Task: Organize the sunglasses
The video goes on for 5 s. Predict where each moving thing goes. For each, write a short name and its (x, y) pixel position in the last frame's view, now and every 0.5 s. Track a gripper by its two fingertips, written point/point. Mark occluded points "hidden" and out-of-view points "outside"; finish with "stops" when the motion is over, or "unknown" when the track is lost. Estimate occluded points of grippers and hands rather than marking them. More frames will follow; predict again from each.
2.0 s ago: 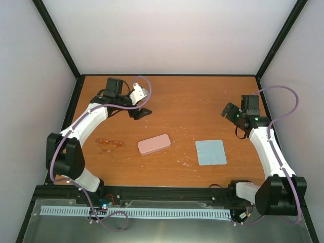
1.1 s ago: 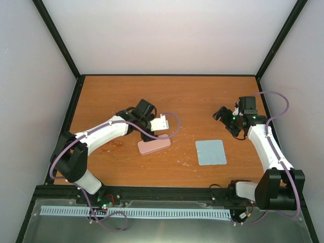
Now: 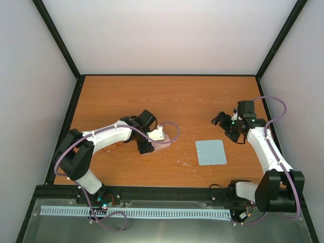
pink glasses case: (154, 144) (154, 144) (154, 144) (155, 144) (170, 134) (189, 102) (187, 94) (187, 91) stops
robot's left gripper: (149, 138)/(152, 152) (149, 136)/(153, 150) (148, 139)/(152, 153) (149, 139)/(153, 151) (167, 127)/(169, 138) (184, 101)/(182, 109) (184, 95)/(179, 98) (184, 94)/(180, 96) (185, 94)/(180, 96) (185, 92)/(180, 95) (187, 87)/(179, 92)
robot's right gripper: (212, 121)/(226, 134) (212, 122)/(225, 135) (212, 122)/(225, 135) (213, 123)/(224, 134) (207, 109)/(219, 118) (206, 89)/(212, 93) (198, 85)/(205, 88) (192, 87)/(202, 89) (188, 86)/(195, 87) stops

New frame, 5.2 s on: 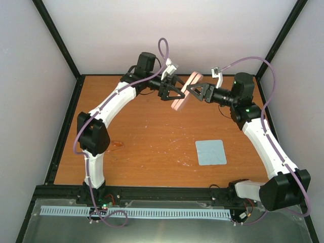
pink glasses case: (187, 91) (189, 96) (190, 97) (189, 97) (187, 94) (186, 92) (185, 92) (185, 93) (176, 102) (164, 116) (164, 121)
robot's left gripper: (188, 89)/(184, 97) (188, 93)/(185, 102) (184, 92)/(182, 101) (179, 86)/(179, 95) (171, 80)/(171, 89) (168, 92)/(168, 101) (177, 98)/(176, 103) (176, 100)/(176, 100) (165, 96)/(166, 97) (154, 110)/(154, 112) (156, 112)/(155, 113)
robot's right gripper: (188, 87)/(193, 88) (188, 92)/(194, 93) (190, 94)/(197, 95) (192, 96)/(198, 96) (190, 94)/(196, 94) (189, 91)/(194, 91) (189, 92)/(194, 92) (188, 93)/(193, 93) (206, 99)/(222, 104) (210, 111)/(225, 118) (207, 109)/(222, 116)

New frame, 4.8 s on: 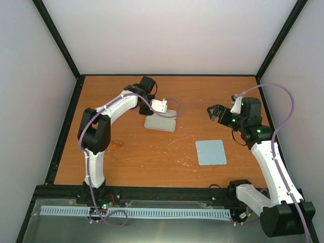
pink glasses case: (160, 120) (168, 122) (171, 118) stops
robot's left gripper: (154, 109)/(153, 111) (161, 111)/(161, 113) (162, 109)/(162, 110) (164, 97)/(163, 111) (183, 98)/(183, 103) (193, 132)/(193, 135) (194, 135)/(195, 137) (196, 135)/(196, 137) (195, 136)/(197, 140) stops
robot's right gripper: (208, 109)/(223, 115) (206, 110)/(220, 116) (205, 112)/(220, 118) (208, 116)/(223, 122) (220, 132)/(227, 135) (219, 138)/(225, 140) (219, 140)/(225, 142) (219, 141)/(223, 142) (221, 142)/(221, 142) (220, 140)/(225, 141) (219, 140)/(224, 141)

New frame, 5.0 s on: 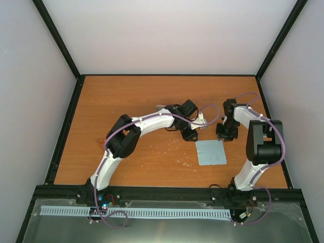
light blue cleaning cloth: (211, 152) (211, 152) (211, 152) (211, 152) (211, 152) (211, 152) (211, 152) (209, 149) (208, 145) (206, 140) (205, 141)
robot's left gripper: (195, 136)/(197, 141) (194, 137)/(196, 142) (194, 137)/(196, 141) (193, 137)/(195, 142) (195, 138)/(197, 142) (196, 139)/(198, 143) (197, 143)/(198, 144) (197, 141)/(197, 141) (196, 134)/(196, 134) (199, 126)/(199, 126) (195, 130)/(195, 130)
robot's right gripper: (219, 140)/(224, 141) (219, 142)/(224, 143) (218, 142)/(220, 142) (220, 142)/(220, 142) (220, 143)/(220, 143) (220, 142)/(220, 143) (220, 142)/(220, 142) (220, 141)/(220, 141) (218, 134)/(219, 134) stops

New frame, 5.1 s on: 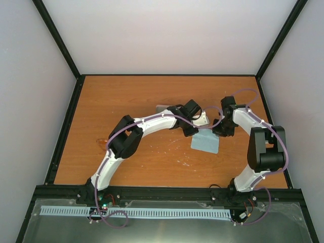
robot's left gripper: (195, 130)/(195, 130) (194, 135)/(194, 135) (193, 140)/(193, 140) (192, 144)/(193, 146) (191, 142)/(192, 147) (192, 135)/(194, 139) (190, 128)/(192, 131) (191, 129)/(193, 132) stops
robot's right gripper: (217, 135)/(217, 135) (217, 139)/(217, 139) (216, 146)/(216, 146) (215, 146)/(216, 146) (216, 146)/(220, 147) (219, 140)/(224, 142) (215, 141)/(222, 143) (215, 143)/(221, 145) stops

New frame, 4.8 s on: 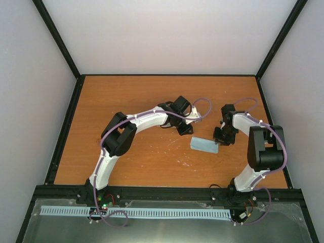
robot's left gripper: (191, 131)/(193, 134) (191, 131)/(193, 134) (191, 131)/(193, 134) (191, 133)/(193, 136) (192, 137)/(194, 141) (192, 137)/(194, 140) (194, 140)/(195, 142) (194, 140)/(194, 140) (191, 135)/(194, 140) (196, 129)/(198, 133) (195, 132)/(197, 136)

